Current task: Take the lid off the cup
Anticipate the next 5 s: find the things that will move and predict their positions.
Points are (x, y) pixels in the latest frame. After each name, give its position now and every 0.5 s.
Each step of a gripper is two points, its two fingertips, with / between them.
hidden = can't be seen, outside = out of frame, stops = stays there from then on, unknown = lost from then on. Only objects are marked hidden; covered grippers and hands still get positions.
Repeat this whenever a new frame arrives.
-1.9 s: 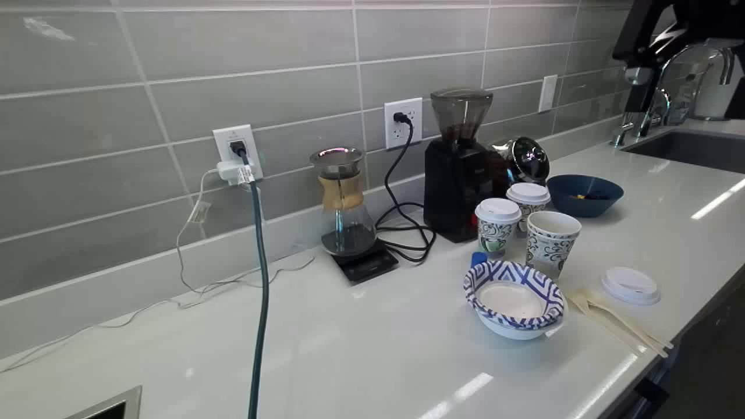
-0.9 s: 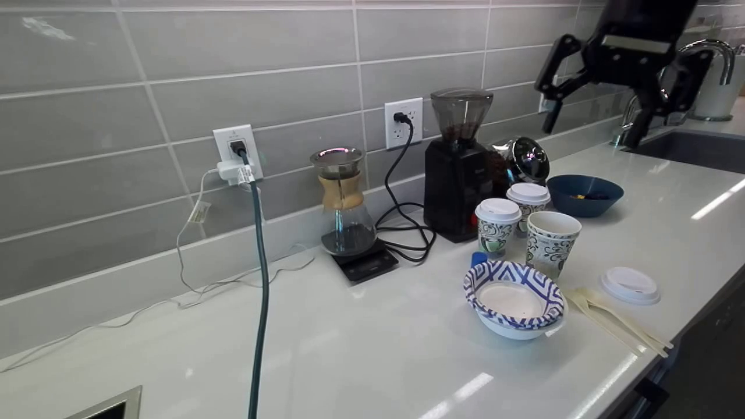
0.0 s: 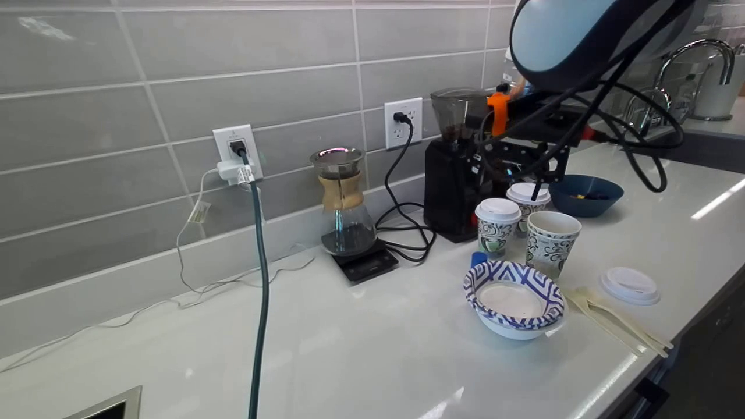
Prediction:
white plastic cup lid: (498, 211) (498, 211) (498, 211) (498, 211) (497, 210) (498, 211) (498, 211) (498, 211) (497, 206) (496, 201) (496, 196)
gripper: (531, 197)/(481, 185) (518, 199)/(472, 188) (520, 201)/(478, 190) (521, 207)/(480, 196) (513, 209)/(481, 200) (518, 211)/(480, 200) (520, 213)/(481, 201) (519, 216)/(480, 205) (514, 210)/(480, 201) (512, 208)/(481, 199) (513, 202)/(480, 192)

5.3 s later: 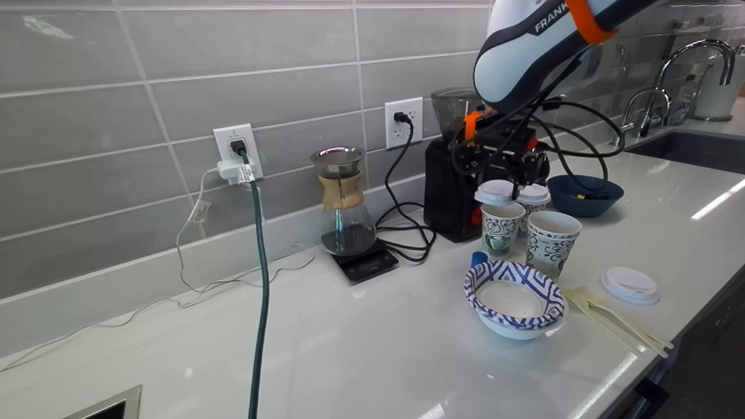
white plastic cup lid: (496, 192) (524, 166) (581, 153) (633, 164) (684, 178) (675, 211) (650, 263) (643, 277) stops
gripper: (513, 197)/(480, 187) (542, 162)/(505, 151) (605, 154)/(563, 142) (685, 165)/(632, 153) (714, 187)/(656, 179) (700, 213)/(646, 210) (695, 236)/(632, 231) (650, 205)/(588, 197) (644, 167)/(581, 158) (650, 174)/(586, 165) (687, 201)/(624, 190)

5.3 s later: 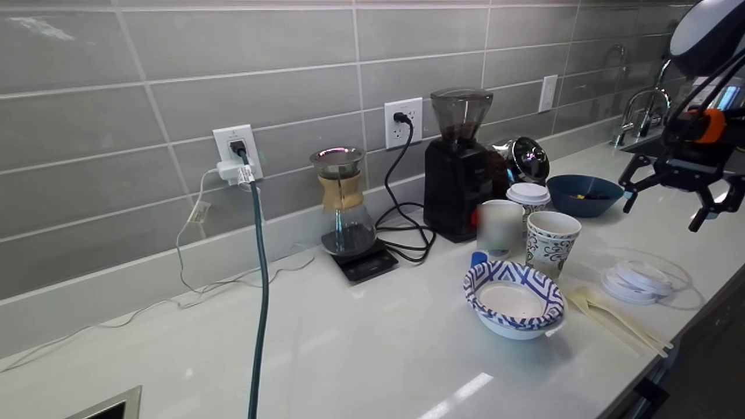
gripper: (691, 231)/(629, 214) (687, 235)/(628, 217) (693, 257)/(640, 237) (703, 274)/(652, 252) (693, 287)/(643, 267) (675, 284)/(627, 266) (662, 279)/(615, 266) (665, 276)/(617, 267) stops

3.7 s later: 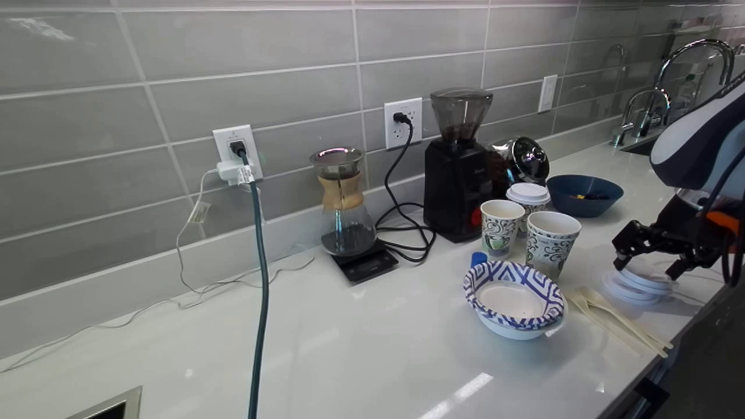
white plastic cup lid: (645, 277) (645, 277) (645, 276) (645, 276) (643, 276) (641, 275) (641, 275) (641, 275) (648, 285) (633, 284) (625, 282)
gripper: (667, 277)/(619, 268) (668, 276)/(619, 267) (668, 277)/(618, 268) (668, 278)/(618, 269) (664, 279)/(617, 269) (661, 279)/(617, 268) (661, 279)/(617, 268) (661, 278)/(618, 267) (668, 285)/(623, 276) (652, 281)/(608, 275) (649, 274)/(605, 270)

